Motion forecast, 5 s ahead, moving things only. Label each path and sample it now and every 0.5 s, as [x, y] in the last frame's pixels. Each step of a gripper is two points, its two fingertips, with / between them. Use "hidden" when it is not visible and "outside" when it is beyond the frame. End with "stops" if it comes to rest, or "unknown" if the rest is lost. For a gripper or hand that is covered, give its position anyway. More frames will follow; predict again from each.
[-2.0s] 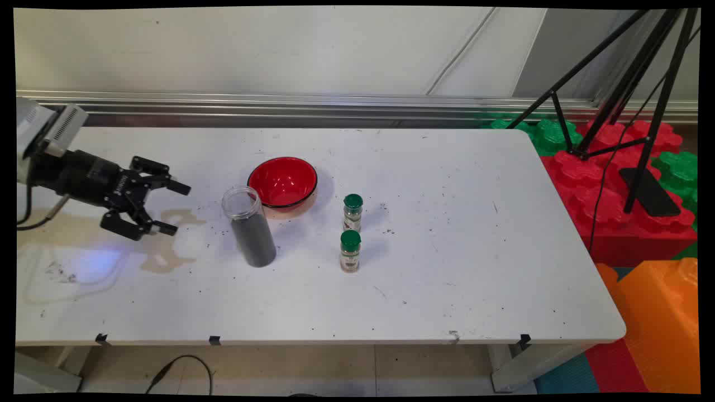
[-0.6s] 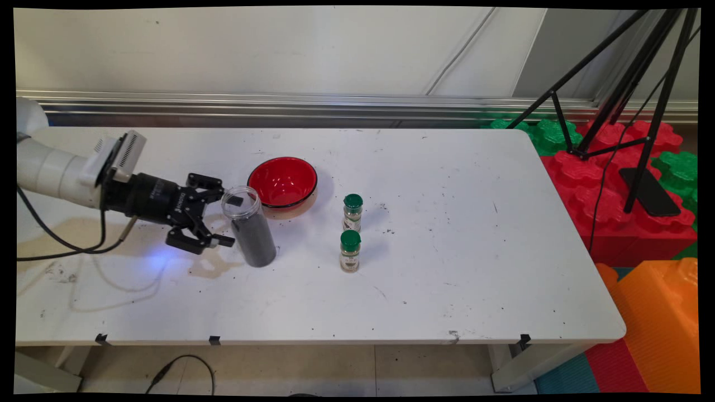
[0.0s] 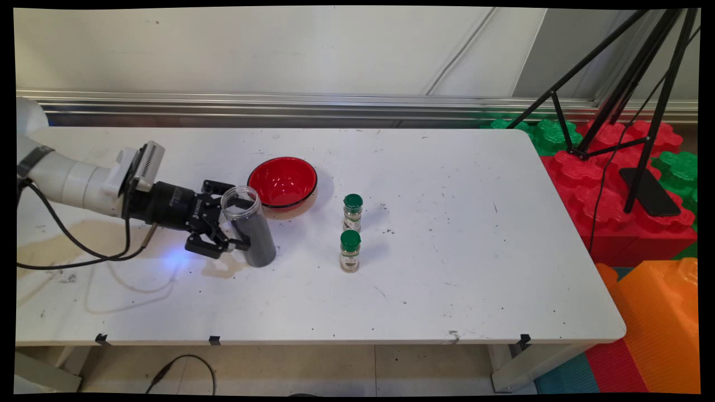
clear bottle of dark grains: [249, 228] [249, 228] [249, 228] [249, 228] [249, 228] [249, 228] [251, 226] [251, 223] [249, 218] [244, 204] [237, 185]
black two-finger gripper: [252, 207]/[248, 246] [255, 209]/[252, 247] [257, 211]/[255, 248] [259, 212]/[258, 249] [259, 210]/[257, 248] [261, 209]/[259, 246] [262, 208]/[263, 244] [262, 210]/[265, 240] [258, 207]/[263, 233] [253, 195]/[259, 219] [247, 176]/[253, 199]

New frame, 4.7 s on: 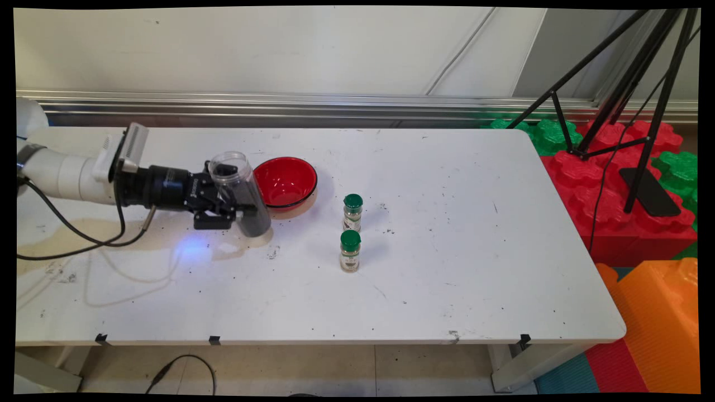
clear bottle of dark grains: [241, 195] [234, 177] [230, 158] [230, 137] [233, 115] [240, 96] [254, 85] [264, 82] [268, 84] [270, 89] [270, 96]
black two-finger gripper: [250, 186]/[257, 210] [244, 167]/[250, 190] [240, 148]/[247, 171] [240, 128]/[246, 150] [243, 108]/[249, 127] [251, 90]/[256, 108] [265, 80]/[269, 100] [273, 76]/[278, 98] [276, 74]/[282, 100] [278, 77]/[281, 105] [280, 83]/[279, 111]

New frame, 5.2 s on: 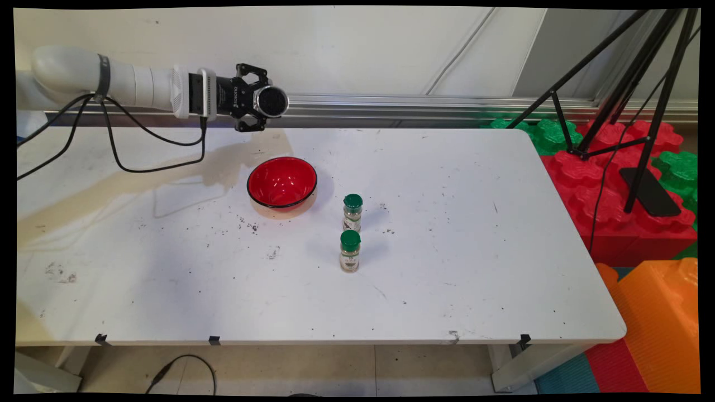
clear bottle of dark grains: [270, 99] [268, 106] [269, 112] [269, 117] [269, 121] [270, 123] [272, 125] [274, 125] [276, 126] stops
black two-finger gripper: [280, 85]/[278, 114] [281, 93]/[276, 120] [283, 99]/[275, 123] [284, 105]/[274, 125] [284, 111]/[274, 127] [286, 115]/[276, 128] [287, 117]/[278, 129] [289, 118]/[280, 129] [290, 119]/[283, 130] stops

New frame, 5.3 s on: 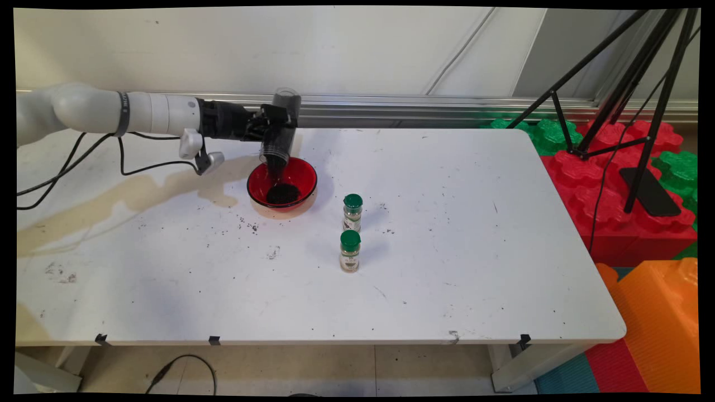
clear bottle of dark grains: [280, 128] [281, 129] [281, 130] [281, 130] [280, 130] [277, 129] [275, 129] [272, 128] [267, 123] [262, 119] [259, 116]
black two-finger gripper: [296, 124]/[288, 131] [297, 125]/[289, 132] [297, 125]/[289, 132] [297, 125]/[289, 132] [296, 124]/[287, 132] [294, 122]/[284, 134] [290, 119]/[280, 136] [286, 115]/[277, 137] [282, 111]/[275, 136] [277, 106]/[274, 134] [275, 105]/[273, 135]

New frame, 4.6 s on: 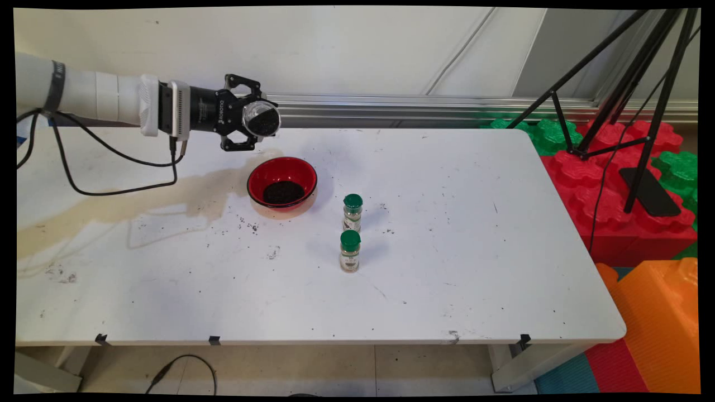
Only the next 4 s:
clear bottle of dark grains: [261, 118] [258, 116] [254, 118] [249, 131] [251, 150] [260, 176] [263, 198] [265, 219] [266, 231]
black two-finger gripper: [276, 105]/[274, 134] [275, 105]/[273, 135] [272, 110]/[271, 142] [265, 123]/[268, 154] [267, 142]/[270, 171] [273, 169]/[276, 197] [276, 191]/[277, 218] [277, 211]/[277, 238] [278, 223]/[276, 249]

